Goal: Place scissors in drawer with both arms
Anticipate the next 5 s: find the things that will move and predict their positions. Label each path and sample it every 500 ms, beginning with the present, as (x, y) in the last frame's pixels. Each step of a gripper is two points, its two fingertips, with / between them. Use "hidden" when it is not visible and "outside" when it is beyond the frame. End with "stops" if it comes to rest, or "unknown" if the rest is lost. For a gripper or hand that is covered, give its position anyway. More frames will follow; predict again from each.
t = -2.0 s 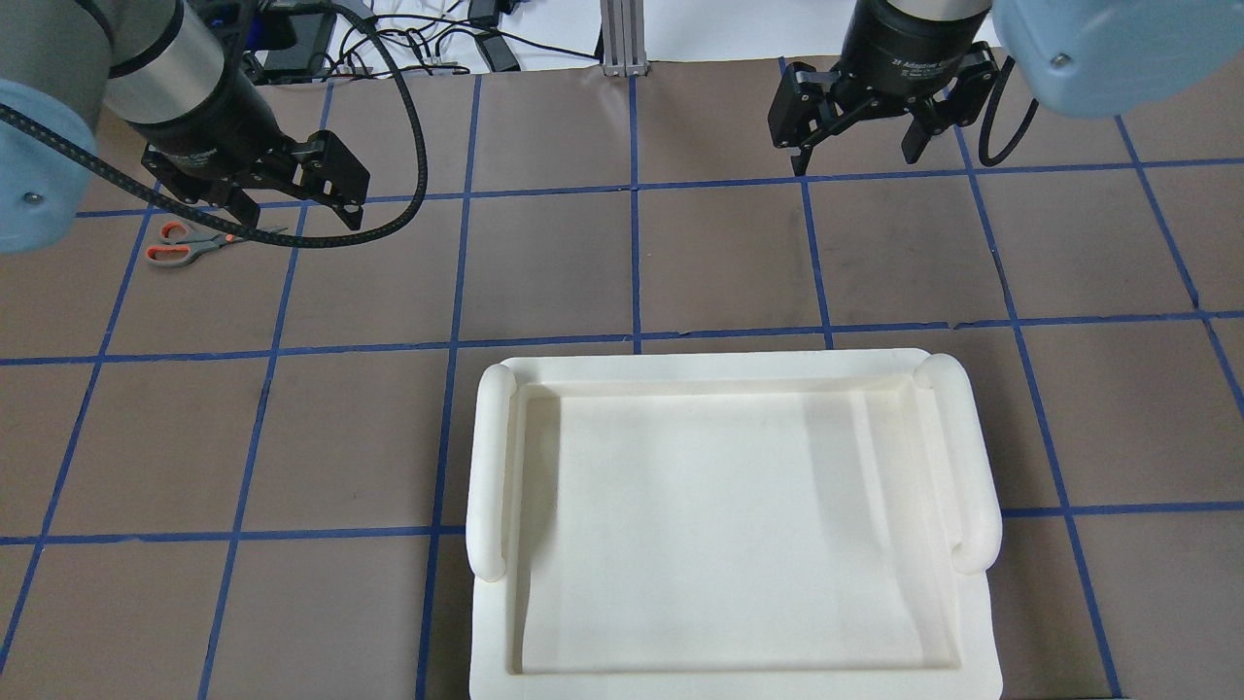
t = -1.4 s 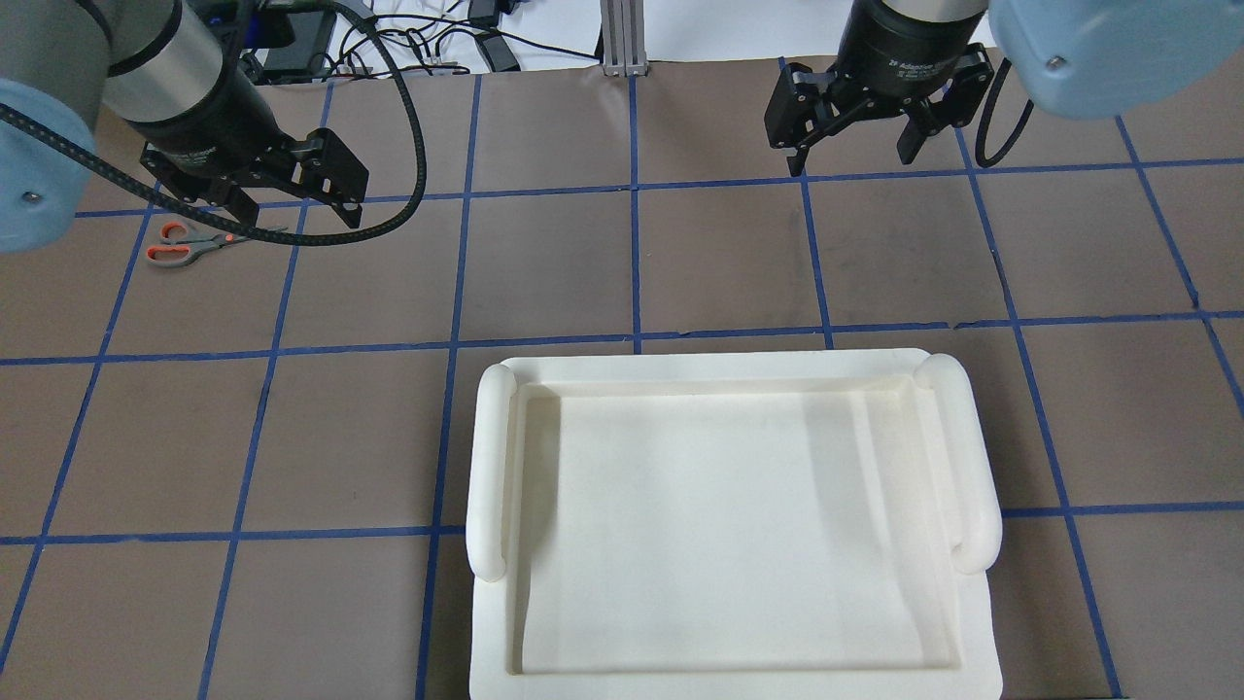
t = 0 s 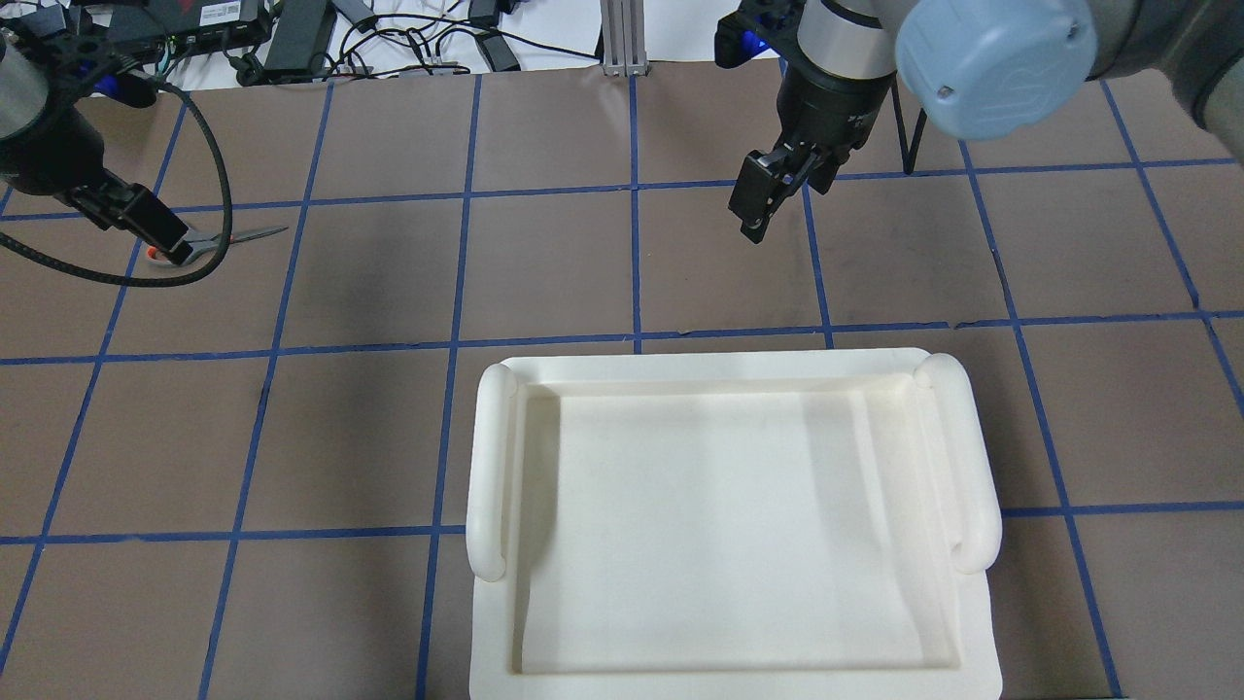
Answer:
orange and grey scissors: (208, 239) (208, 239) (208, 239) (208, 239) (208, 239) (208, 239) (208, 239) (208, 242) (205, 238) (193, 219) (179, 209)
robot's left gripper: (119, 224)/(186, 257) (139, 217)/(176, 267) (161, 222)/(179, 275) (176, 211)/(184, 265) (201, 212)/(203, 265) (210, 215)/(211, 264) (217, 225)/(216, 271) (219, 230)/(216, 270) (216, 236)/(214, 253) (209, 214)/(206, 232) (188, 203)/(184, 222)
robot's right gripper: (753, 235)/(815, 191) (748, 257)/(805, 211) (741, 263)/(786, 210) (722, 288)/(745, 227) (718, 316)/(719, 255) (703, 338)/(700, 279) (686, 362)/(682, 303) (697, 378)/(691, 320) (701, 389)/(694, 331) stops

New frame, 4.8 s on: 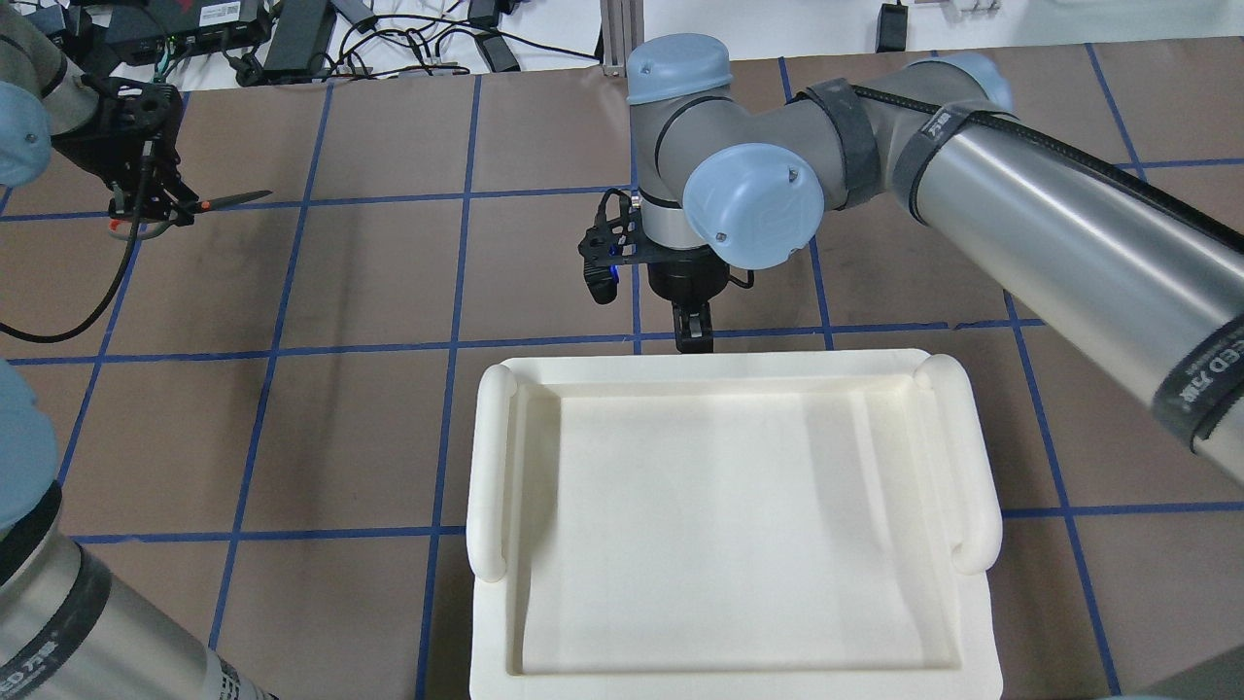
wooden drawer with white handle: hidden hidden hidden hidden hidden hidden (690, 436) (690, 421) (690, 397) (689, 375) (688, 355)
robot's right gripper: (700, 397)/(693, 339) (696, 390)/(688, 332) (696, 391)/(687, 333) (693, 383)/(683, 324) (689, 368)/(676, 309) (684, 355)/(670, 296) (683, 344)/(670, 284) (683, 323)/(669, 264) (676, 297)/(663, 238) (676, 269)/(665, 210) (677, 256)/(666, 196)

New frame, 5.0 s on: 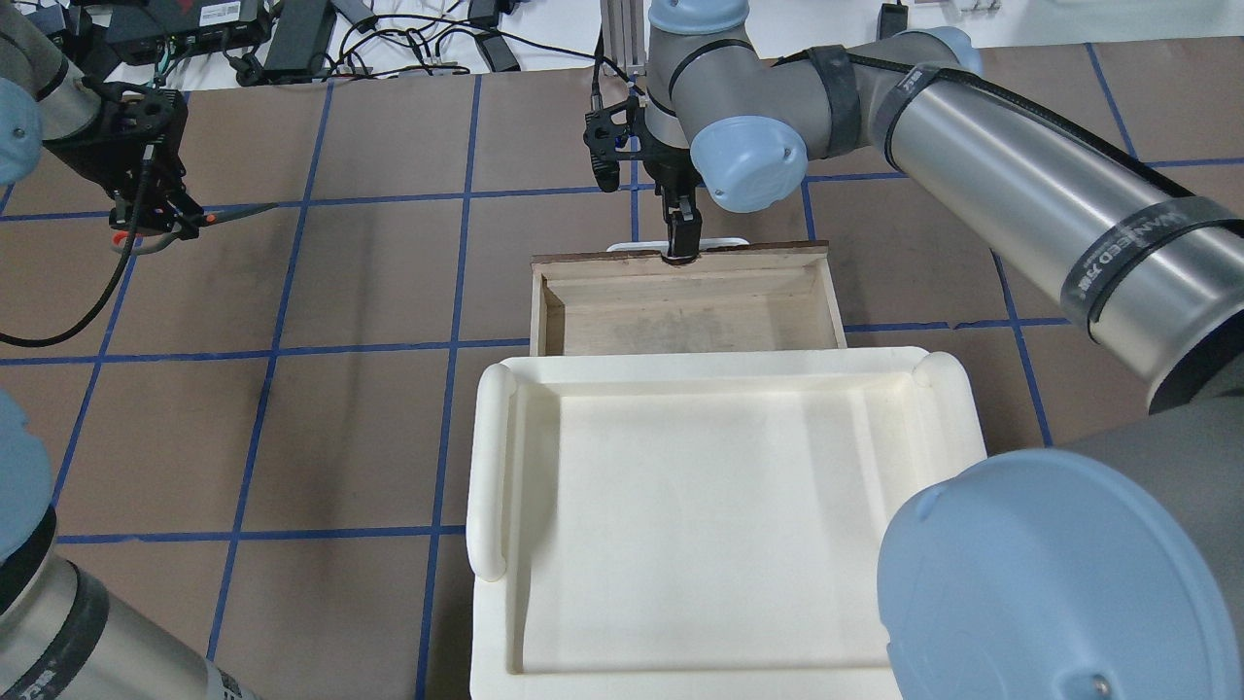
orange and grey scissors: (185, 222) (185, 222) (200, 218) (249, 205) (297, 193) (378, 202) (472, 227) (543, 256) (596, 291) (620, 317) (628, 334)
robot's left gripper: (200, 217)/(196, 236) (201, 218)/(196, 237) (201, 217)/(197, 236) (218, 201)/(213, 221) (309, 183)/(304, 204) (396, 196)/(390, 217) (487, 220)/(482, 242) (556, 247)/(550, 269) (608, 287)/(602, 310) (636, 316)/(630, 339) (637, 327)/(632, 350)
robot's right gripper: (677, 255)/(666, 196) (677, 251)/(666, 191) (676, 243)/(665, 182) (692, 223)/(687, 156) (752, 205)/(762, 133) (781, 215)/(821, 148) (784, 196)/(860, 149) (788, 179)/(881, 151) (815, 176)/(912, 150) (820, 183)/(917, 158) (821, 182)/(919, 158)

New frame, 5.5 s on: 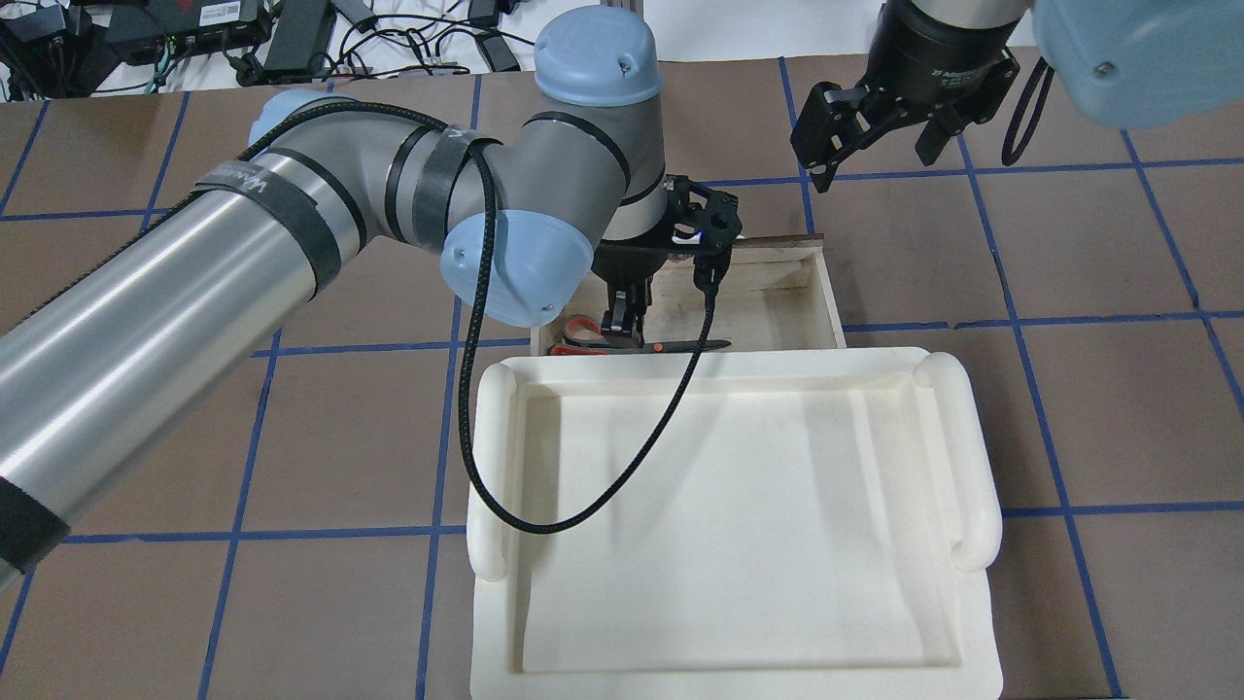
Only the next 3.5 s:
robot's left gripper: (642, 308)/(635, 342) (609, 248)/(625, 309) (476, 187)/(554, 218) (309, 193)/(406, 196) (268, 214)/(366, 203) (282, 219)/(377, 201) stops

